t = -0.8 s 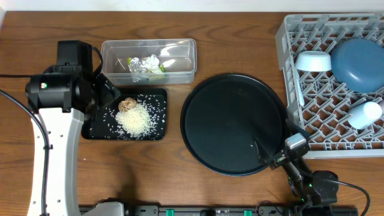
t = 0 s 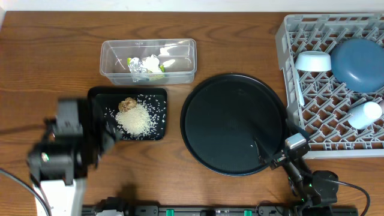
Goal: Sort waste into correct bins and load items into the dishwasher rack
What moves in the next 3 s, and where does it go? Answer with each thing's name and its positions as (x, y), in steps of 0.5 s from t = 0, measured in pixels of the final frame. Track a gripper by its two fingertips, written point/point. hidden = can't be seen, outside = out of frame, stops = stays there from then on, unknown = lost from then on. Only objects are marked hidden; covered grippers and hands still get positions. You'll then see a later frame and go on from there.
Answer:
left gripper: (60, 103)/(97, 103) (81, 117)/(123, 115) (90, 120)/(131, 119) (94, 121)/(134, 120) stops

